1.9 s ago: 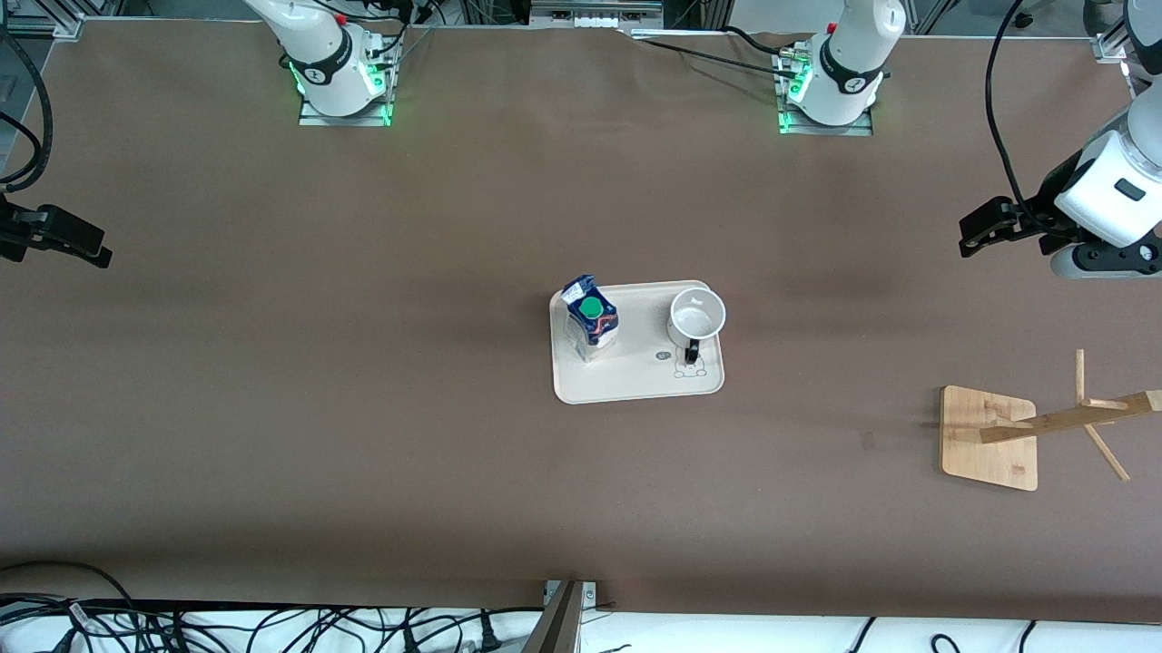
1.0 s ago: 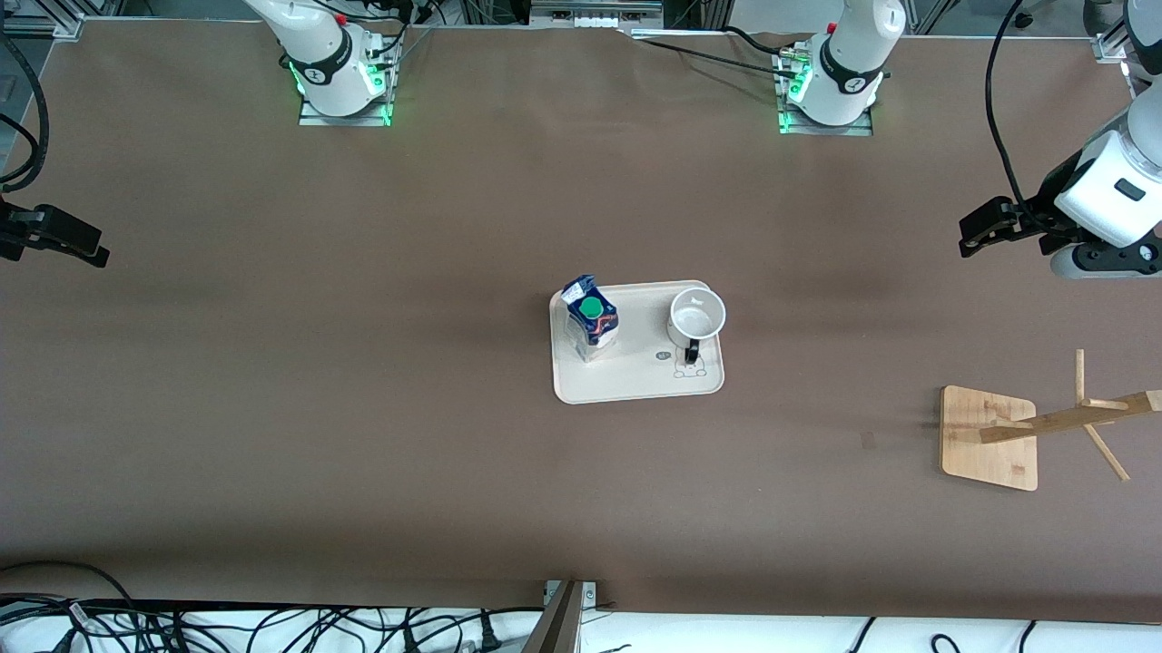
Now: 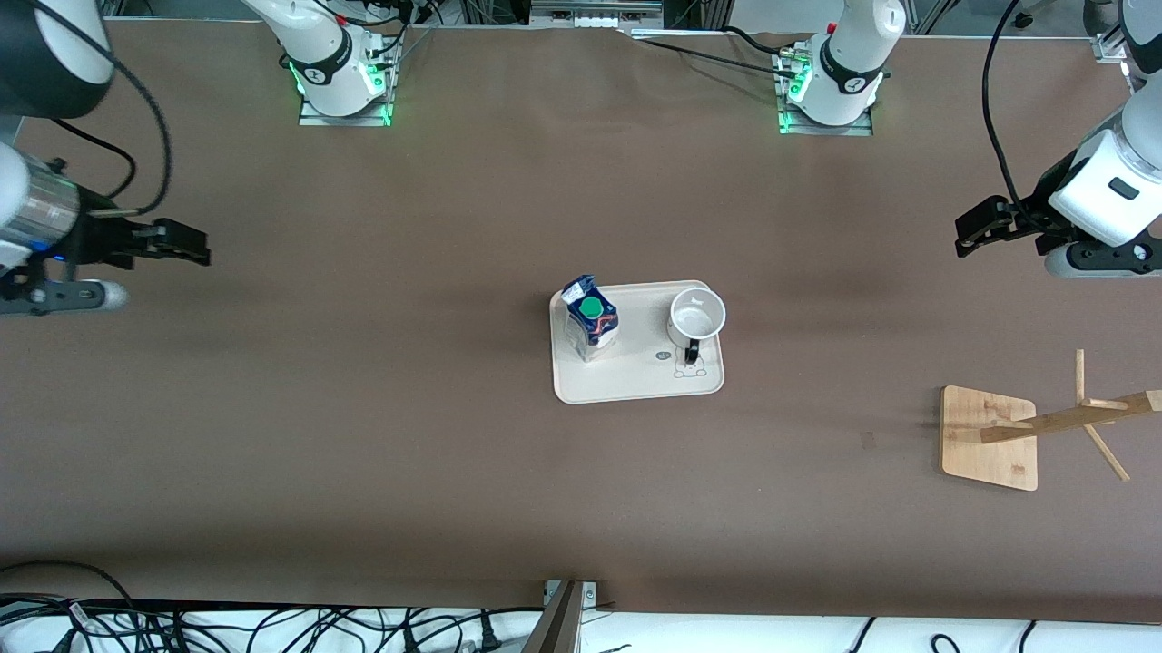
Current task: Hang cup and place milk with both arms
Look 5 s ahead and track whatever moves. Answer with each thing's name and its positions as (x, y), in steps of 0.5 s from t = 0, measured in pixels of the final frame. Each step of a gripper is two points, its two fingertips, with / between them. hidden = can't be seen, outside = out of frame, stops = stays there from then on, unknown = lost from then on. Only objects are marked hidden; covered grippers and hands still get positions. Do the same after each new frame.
robot's right gripper: (133, 262)/(203, 259) (248, 300)/(311, 288) (326, 312)/(386, 294) (432, 303)/(486, 280) (468, 294)/(521, 271) (510, 279)/(563, 260) (525, 285)/(578, 266) (546, 282)/(599, 263) (554, 297)/(606, 279) (550, 306)/(601, 288) (537, 317)/(589, 299)

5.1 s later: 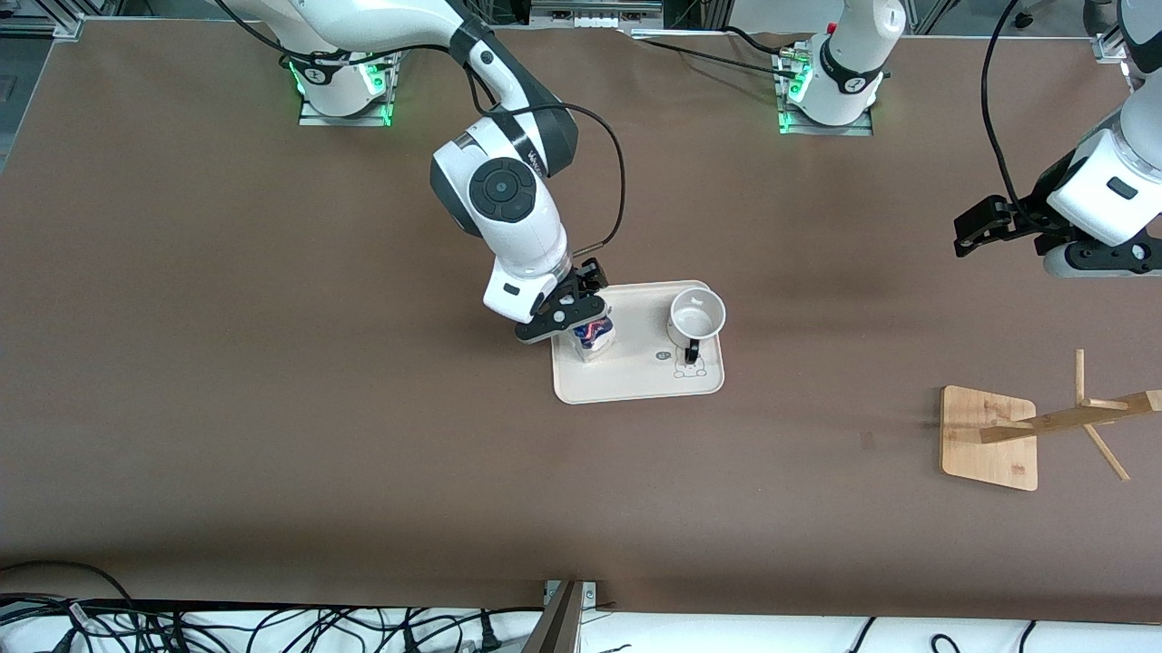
blue and white milk carton: (590, 321) (591, 322) (592, 323) (546, 320) (475, 316) (403, 313) (338, 313) (274, 314) (215, 317) (225, 339) (246, 356)
robot's left gripper: (960, 250)/(1034, 249) (960, 250)/(1034, 249) (960, 250)/(1034, 249) (960, 250)/(1034, 249) (959, 250)/(1033, 249) (953, 249)/(1027, 249) (944, 244)/(1018, 245) (943, 242)/(1016, 243) (860, 240)/(925, 242) (757, 283)/(815, 280) (689, 292)/(742, 288)
robot's right gripper: (537, 317)/(589, 299) (566, 307)/(603, 292) (592, 297)/(605, 292) (594, 298)/(602, 295) (565, 295)/(574, 292) (419, 287)/(430, 287) (248, 283)/(258, 285) (197, 286)/(208, 288) (200, 310)/(209, 311) (211, 332)/(220, 333) (233, 349)/(240, 349)

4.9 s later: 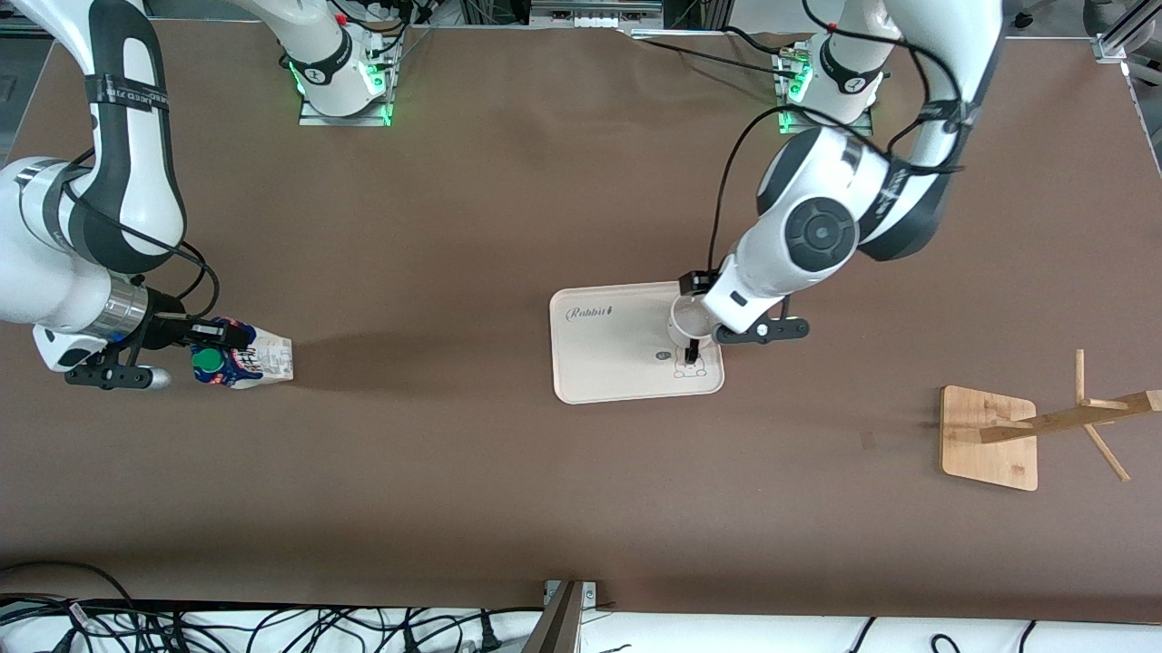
blue and white milk carton: (243, 355) (265, 361) (278, 359) (287, 349) (299, 341) stops
white smiley mug: (697, 319) (697, 319) (697, 319) hidden hidden hidden (964, 338) (1041, 346) (1097, 348) (1106, 354) (1107, 359)
robot's left gripper: (693, 290)/(747, 285) (664, 303)/(714, 299) (642, 313)/(686, 309) (676, 321)/(687, 321) (718, 327)/(721, 327) (855, 326)/(860, 325) (950, 337)/(954, 337) (1031, 342)/(1036, 342) (1083, 339)/(1088, 340) (1091, 344)/(1096, 344) (1100, 349)/(1105, 350)
robot's right gripper: (230, 347)/(238, 347) (256, 354)/(263, 353) (257, 349)/(266, 348) (240, 347)/(276, 343) (236, 346)/(276, 341) (239, 342)/(278, 335) (191, 333)/(239, 318) (73, 305)/(136, 286) (39, 259)/(109, 248) (29, 247)/(105, 242) (35, 229)/(113, 239)

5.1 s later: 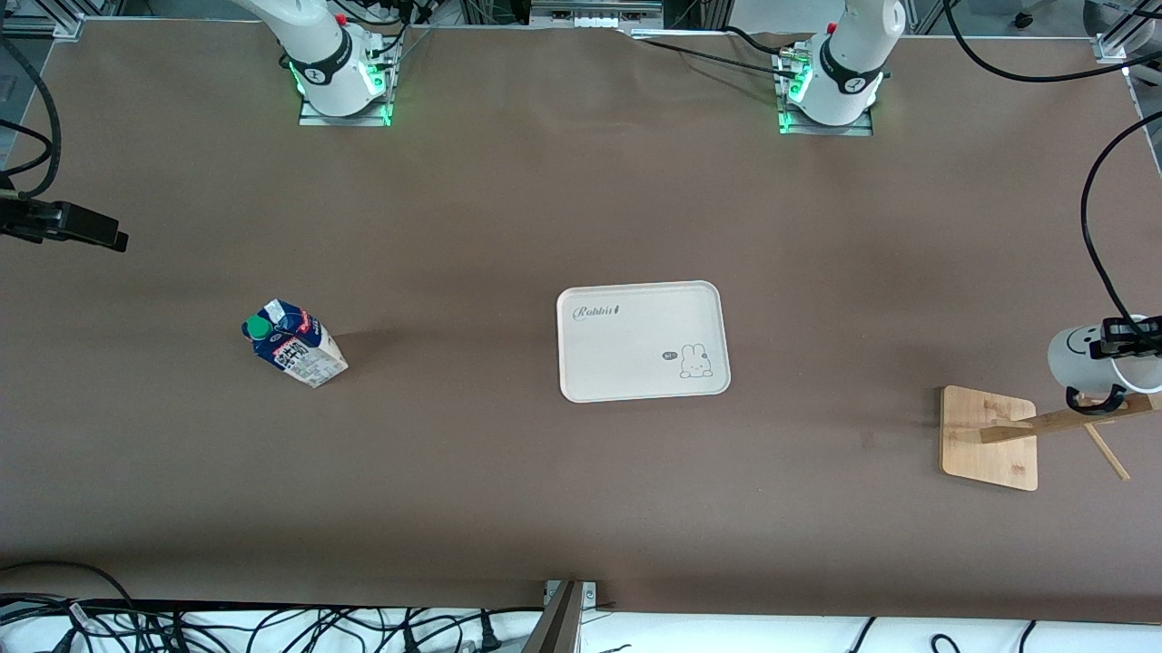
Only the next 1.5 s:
white smiley mug: (1106, 361) (1064, 412) stops
robot's left gripper: (1095, 352)/(1100, 352) (1078, 354)/(1103, 356) (1034, 344)/(1103, 347) (967, 314)/(1037, 313)
robot's right gripper: (44, 235)/(120, 243) (17, 241)/(94, 247) (9, 241)/(92, 243) (27, 216)/(109, 217)

